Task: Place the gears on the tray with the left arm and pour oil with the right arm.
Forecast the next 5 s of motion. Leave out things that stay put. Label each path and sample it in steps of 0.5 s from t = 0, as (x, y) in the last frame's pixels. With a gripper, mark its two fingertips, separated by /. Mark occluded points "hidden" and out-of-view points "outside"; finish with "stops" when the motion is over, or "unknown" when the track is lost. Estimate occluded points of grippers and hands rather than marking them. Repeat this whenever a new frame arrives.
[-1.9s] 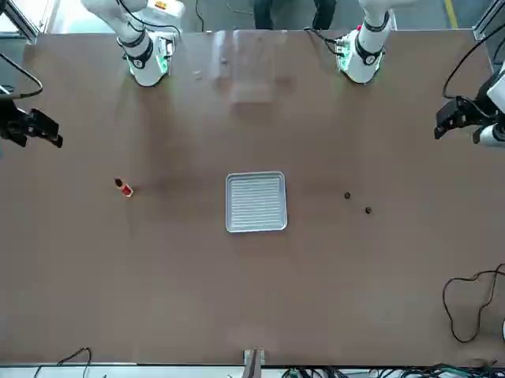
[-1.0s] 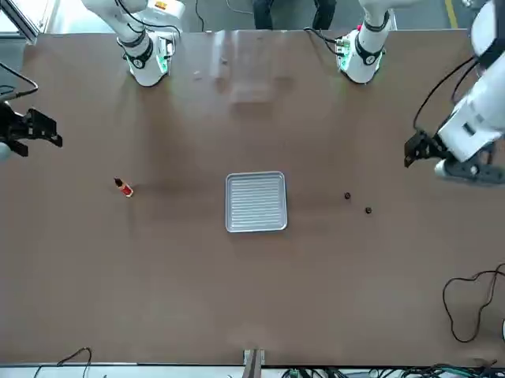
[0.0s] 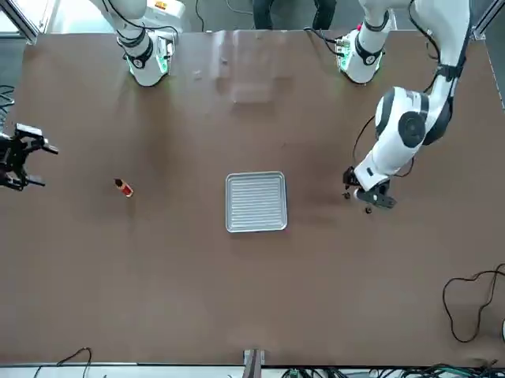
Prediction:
left gripper: (58, 153)/(44, 185) (80, 165)/(74, 198) (111, 171)/(108, 199) (122, 172)/(118, 198) (129, 174)/(126, 198) (129, 178)/(127, 196) (129, 182)/(127, 195) (129, 184)/(127, 194) stops
right gripper: (346, 189)/(352, 190) (339, 191)/(349, 196) (340, 195)/(350, 197) (341, 195)/(350, 197) (341, 195)/(350, 197) (342, 195)/(350, 197) (344, 195)/(350, 197) (344, 194)/(350, 196) (344, 193)/(349, 195) (343, 192)/(348, 194) (308, 185)/(314, 187)

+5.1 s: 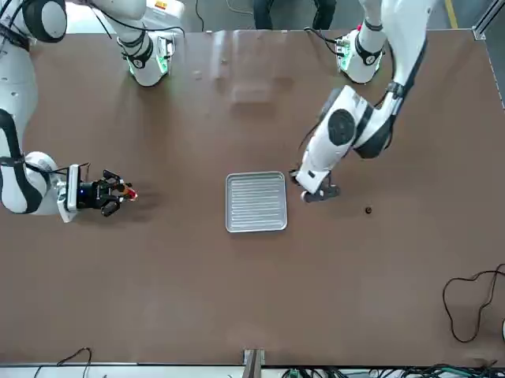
red oil bottle with black nozzle: (129, 192) (137, 189) (140, 189) (140, 189) (137, 191) (138, 191) (143, 188) (152, 184) (160, 179) (163, 178) (166, 178)
left gripper: (132, 187)/(130, 197) (140, 183)/(138, 194) (142, 183)/(140, 194) (144, 183)/(142, 195) (140, 184)/(139, 196) (141, 184)/(140, 195) (146, 181)/(145, 193) (155, 178)/(154, 190) (163, 173)/(161, 185) (166, 171)/(165, 183) (169, 171)/(168, 183)
right gripper: (300, 183)/(305, 186) (256, 178)/(261, 180) (247, 184)/(252, 186) (247, 193)/(254, 194) (246, 198)/(255, 200) (270, 216)/(279, 219) (304, 229)/(312, 232) (337, 232)/(345, 234) (352, 227)/(360, 228) (359, 224)/(367, 225) (364, 222)/(372, 223)

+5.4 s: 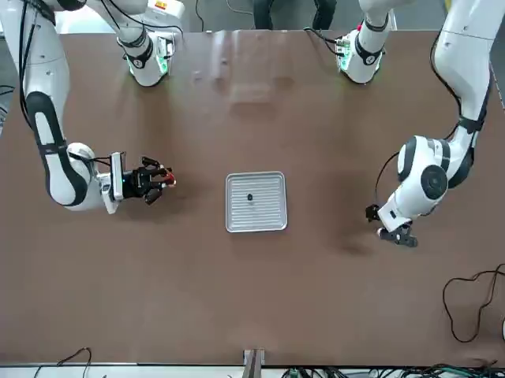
red oil bottle with black nozzle: (168, 178) (166, 177) (166, 179) (166, 180) (165, 181) (165, 181) (166, 181) (167, 182) (170, 183) (173, 184) (181, 184)
left gripper: (171, 171)/(170, 183) (170, 170)/(169, 183) (169, 171)/(168, 184) (169, 172)/(167, 185) (168, 173)/(167, 186) (168, 173)/(167, 186) (169, 173)/(167, 186) (170, 174)/(169, 186) (173, 174)/(172, 186) (176, 175)/(176, 187) (184, 175)/(183, 188)
right gripper: (368, 220)/(376, 221) (361, 210)/(370, 213) (362, 210)/(370, 212) (364, 210)/(371, 212) (365, 209)/(371, 212) (364, 211)/(370, 213) (339, 210)/(345, 213) (298, 197)/(304, 199) (281, 194)/(287, 196) (271, 194)/(277, 196) (265, 196)/(271, 198)

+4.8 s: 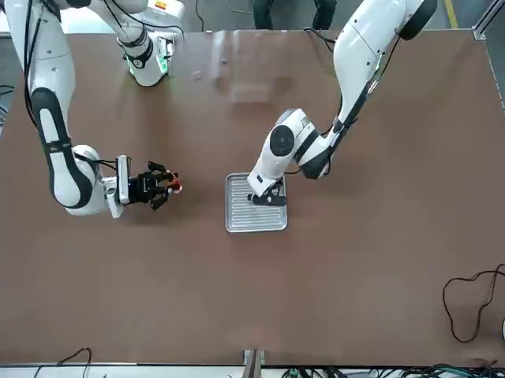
red oil bottle with black nozzle: (175, 184) (189, 184) (202, 184) (218, 179) (232, 172) (241, 169) (244, 167) (246, 165) (248, 164) (250, 164) (252, 164)
left gripper: (178, 175)/(178, 187) (193, 175)/(192, 188) (207, 176)/(207, 188) (223, 172)/(223, 184) (238, 166)/(238, 178) (246, 162)/(247, 174) (249, 160)/(249, 172) (251, 160)/(251, 170) (253, 161)/(253, 170) (256, 162)/(256, 169) (258, 164)/(258, 169)
right gripper: (265, 194)/(271, 196) (264, 199)/(271, 201) (263, 204)/(271, 206) (272, 213)/(281, 215) (292, 220)/(300, 223) (320, 220)/(327, 221) (352, 208)/(358, 207) (384, 191)/(390, 187) (403, 181)/(408, 178) (422, 172)/(427, 168) (441, 162)/(446, 158)

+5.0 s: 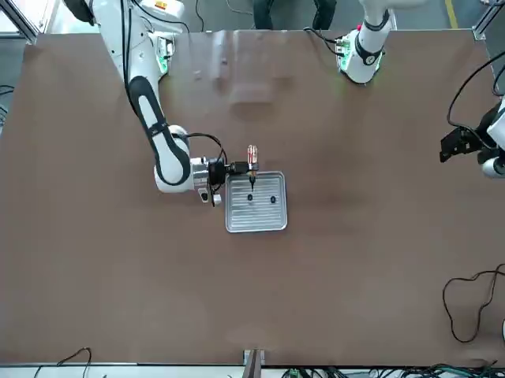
red oil bottle with black nozzle: (252, 164) (254, 163) (255, 161) (254, 162) (245, 166) (216, 176) (181, 174) (150, 168) (131, 166) stops
left gripper: (258, 164)/(258, 169) (260, 163)/(260, 167) (260, 162)/(260, 166) (259, 163)/(259, 168) (251, 168)/(251, 172) (221, 176)/(221, 181) (187, 171)/(188, 177) (154, 162)/(155, 172) (135, 160)/(136, 170) stops
right gripper: (441, 162)/(446, 158) (441, 162)/(446, 158) (440, 163)/(445, 159) (435, 159)/(440, 155) (428, 151)/(432, 147) stops

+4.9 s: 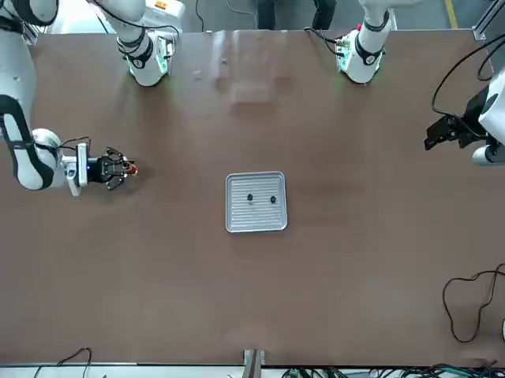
left gripper: (134, 162)/(133, 172) (133, 163)/(132, 174) (132, 164)/(131, 175) (131, 165)/(129, 176) (129, 160)/(127, 183) (118, 158)/(116, 185) (100, 157)/(98, 184) (59, 153)/(56, 188) (47, 148)/(37, 182) (45, 143)/(25, 174) (43, 138)/(14, 165)
right gripper: (425, 150)/(430, 146) (424, 146)/(429, 142) (423, 143)/(428, 139) (422, 139)/(427, 135) (426, 140)/(430, 136) stops

